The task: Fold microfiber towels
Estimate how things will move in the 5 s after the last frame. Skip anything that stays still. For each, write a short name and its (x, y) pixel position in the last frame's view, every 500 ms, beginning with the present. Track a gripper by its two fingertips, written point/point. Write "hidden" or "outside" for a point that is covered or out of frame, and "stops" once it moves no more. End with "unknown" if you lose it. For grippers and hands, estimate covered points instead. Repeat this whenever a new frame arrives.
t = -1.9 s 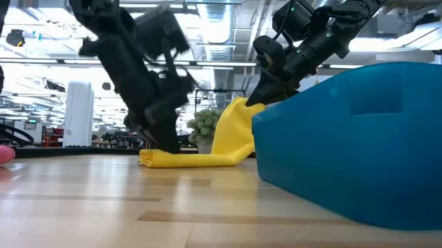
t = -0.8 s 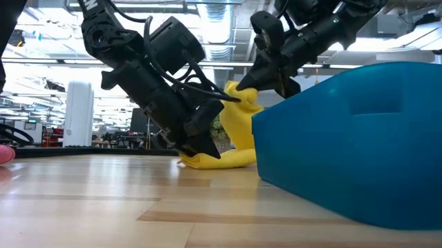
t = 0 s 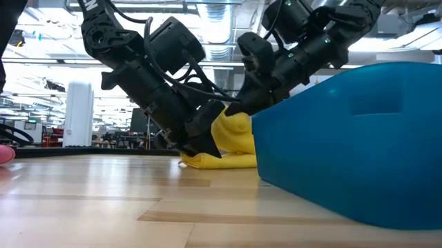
yellow microfiber towel: (229, 144) (229, 146) (229, 146) (229, 146) (223, 148) (221, 151) (220, 156) stops
robot's left gripper: (215, 162)/(219, 162) (215, 162)/(219, 162) (215, 162)/(219, 161) (218, 159)/(222, 159) (201, 134)/(204, 133) (227, 84)/(231, 82) (215, 145)/(219, 145) (185, 163)/(188, 165) (204, 115)/(207, 115) (184, 122)/(194, 118) (166, 152)/(186, 142)
robot's right gripper: (225, 118)/(227, 120) (218, 100)/(224, 111) (255, 129)/(263, 130) (244, 151)/(251, 152) (240, 158)/(247, 159) (238, 142)/(244, 144) (247, 147)/(252, 148) (251, 151)/(261, 154) (244, 143)/(256, 150) (264, 131)/(274, 140) (290, 91)/(297, 100)

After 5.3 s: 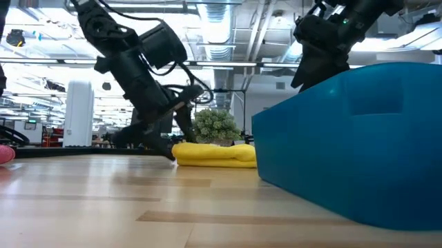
yellow microfiber towel: (218, 155) (231, 156) (240, 139) (266, 88) (311, 38) (401, 36) (399, 56) (392, 66) hidden hidden hidden
blue plastic bin: (366, 145) (366, 145) (366, 145) (366, 145) (366, 145) (366, 145) (362, 145) (359, 145) stops
robot's left gripper: (177, 157)/(196, 145) (194, 170)/(209, 160) (216, 152)/(216, 152) (251, 74)/(252, 74) (281, 8)/(281, 8) (382, 12)/(382, 10) (371, 60)/(376, 53) (378, 67)/(408, 29) (291, 75)/(326, 44) (170, 55)/(199, 34) outside
robot's right gripper: (291, 90)/(299, 98) (302, 91)/(308, 99) (332, 56)/(334, 73) (355, 27)/(355, 48) (359, 19)/(358, 41) (370, 7)/(366, 34) (378, 30)/(371, 52) (385, 48)/(377, 67) (415, 21)/(396, 51) (373, 95)/(365, 107) (339, 137)/(341, 138)

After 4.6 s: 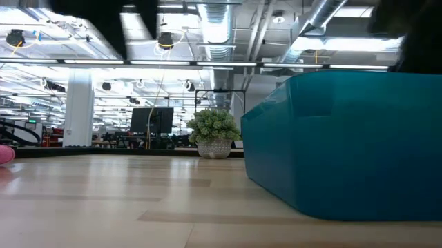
pink microfiber towel: (3, 154) (3, 154) (3, 154) (4, 155) (4, 155) (34, 137) (70, 114) (73, 107) (75, 102) (75, 101) (78, 108)
robot's left gripper: (132, 58)/(157, 38) outside outside outside outside outside (160, 53)/(160, 53) (171, 37)/(171, 36) (175, 29)/(175, 28) (176, 31)/(176, 30) (198, 29)/(199, 28)
robot's right gripper: (360, 125)/(357, 129) (336, 115)/(338, 120) (334, 76)/(335, 89) (331, 77)/(333, 90) (331, 76)/(332, 89) (298, 51)/(295, 65) outside/(263, 17) (240, 8)/(228, 25) (188, 36)/(181, 43) (182, 42)/(174, 46) (184, 44)/(174, 48)

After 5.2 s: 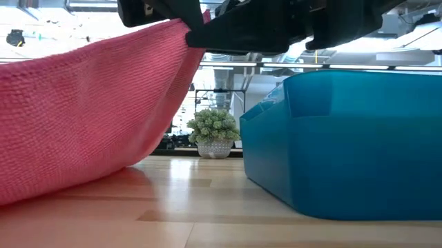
pink microfiber towel: (80, 112) (83, 112) (86, 118) (86, 122) (86, 126) (85, 125) (85, 130) (86, 132) (87, 141) (87, 143) (90, 148)
robot's left gripper: (196, 28)/(196, 28) (193, 29)/(193, 29) outside outside outside outside outside outside outside outside outside
robot's right gripper: (185, 52)/(177, 53) (184, 61)/(184, 61) (185, 70)/(185, 70) (187, 74)/(187, 74) (187, 79)/(186, 79) (187, 80)/(186, 80) (187, 81)/(186, 81) (188, 84)/(188, 84) stops

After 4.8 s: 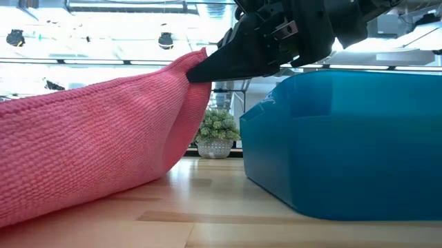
pink microfiber towel: (87, 143) (94, 156) (100, 169) (90, 127) (103, 123) (120, 119) (150, 109) (174, 107) (173, 127) (170, 136) (170, 140)
robot's left gripper: outside outside outside outside outside (112, 46)/(112, 46) (125, 52)/(125, 52) (129, 47)/(129, 47) (113, 90)/(113, 90) (108, 105)/(108, 105) (119, 104)/(119, 104)
robot's right gripper: (188, 84)/(187, 85) (187, 87)/(187, 87) (188, 89)/(187, 89) (187, 91)/(187, 91) (203, 72)/(203, 72) (224, 62)/(224, 63) (237, 68)/(238, 68) (234, 66)/(235, 66) (236, 79)/(237, 79) (234, 122)/(234, 122) (242, 118)/(242, 118)

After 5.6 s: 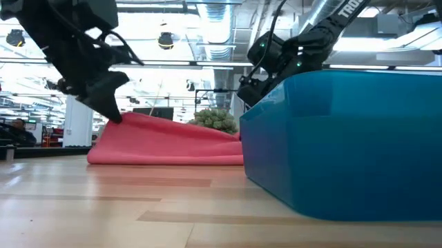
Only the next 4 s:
pink microfiber towel: (170, 145) (171, 145) (170, 148) (171, 146) (171, 142) (170, 145) (169, 149) (168, 154) (168, 157)
robot's left gripper: (119, 120)/(119, 120) (128, 115)/(128, 115) (116, 129)/(116, 129) (125, 121)/(125, 121) (120, 121)/(120, 121) (113, 133)/(113, 133) (114, 131)/(114, 131) (109, 134)/(114, 136) (111, 135)/(122, 140)
robot's right gripper: (240, 142)/(241, 142) (242, 128)/(242, 128) (245, 148)/(246, 148) (245, 132)/(246, 132) (247, 135)/(247, 135) (239, 144)/(240, 145) (237, 143)/(238, 144) (237, 143)/(242, 144) (232, 141)/(237, 143)

